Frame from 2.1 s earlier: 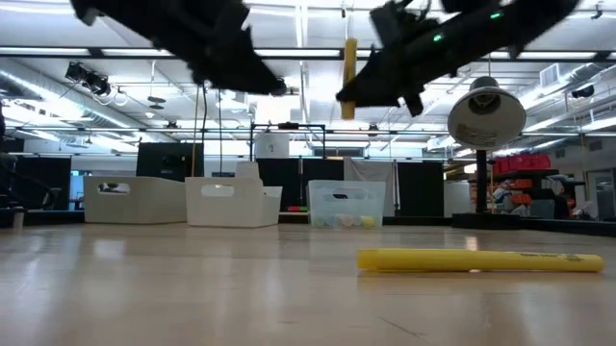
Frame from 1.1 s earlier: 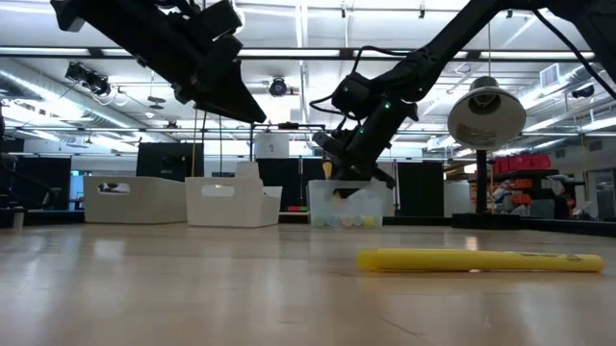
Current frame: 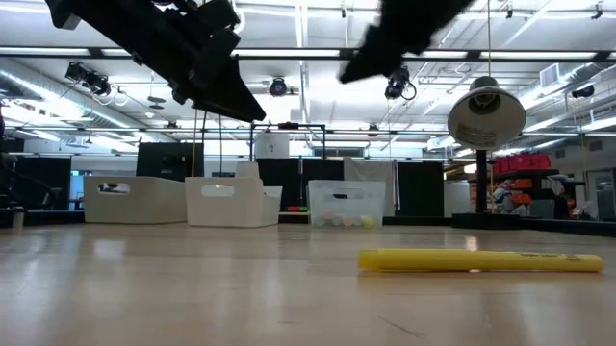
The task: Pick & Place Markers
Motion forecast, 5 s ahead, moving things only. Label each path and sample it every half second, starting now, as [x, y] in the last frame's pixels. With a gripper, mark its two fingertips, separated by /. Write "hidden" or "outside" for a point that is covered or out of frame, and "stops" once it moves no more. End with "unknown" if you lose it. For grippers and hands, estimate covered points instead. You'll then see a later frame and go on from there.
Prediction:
yellow marker: [480, 260] [480, 260] [472, 259] [429, 251] [404, 32] hidden hidden [249, 16] [215, 72] [157, 165] hidden
robot's left gripper: [253, 118]/[263, 116] [253, 119]/[264, 117] [255, 118]/[266, 115] [256, 116]/[268, 113] [269, 82]/[279, 75] outside outside outside [196, 92]/[199, 93] [162, 164]/[166, 165] [153, 191]/[158, 192]
robot's right gripper: [340, 75]/[337, 82] [541, 170]/[505, 183] [556, 314]/[481, 287] [482, 283]/[478, 281] [409, 21]/[407, 23] outside outside outside [348, 33]/[356, 40] [345, 34]/[351, 41] [345, 37]/[351, 44]

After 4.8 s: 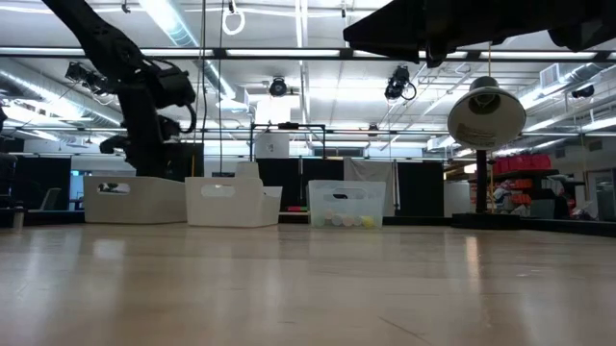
robot's left gripper: [157, 182]/[162, 183] [149, 199]/[156, 201] [148, 186]/[160, 188] [207, 126]/[217, 121] [243, 90]/[250, 81] [251, 90]/[257, 80] [253, 86]/[259, 74] [248, 76]/[253, 64] [192, 61]/[193, 48] [166, 54]/[165, 54] [161, 75]/[160, 75]
robot's right gripper: [345, 36]/[351, 43] [346, 37]/[351, 44] [372, 10]/[377, 17] [465, 16]/[459, 23] [485, 18]/[485, 18] [507, 21]/[507, 21] [483, 58]/[483, 58] [477, 106]/[477, 106] stops

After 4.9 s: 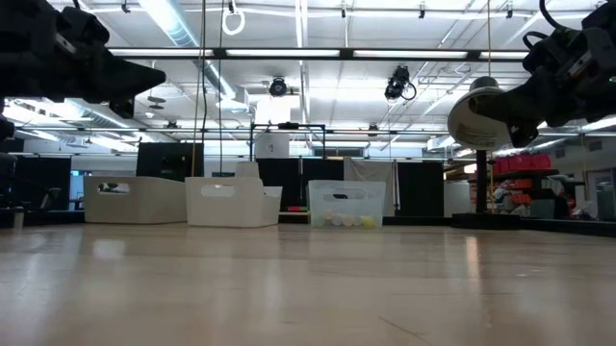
robot's left gripper: [165, 79]/[165, 79] [153, 80]/[152, 78] stops
robot's right gripper: [478, 109]/[477, 110] [478, 109]/[477, 110] [480, 104]/[479, 105] [484, 76]/[483, 77] stops

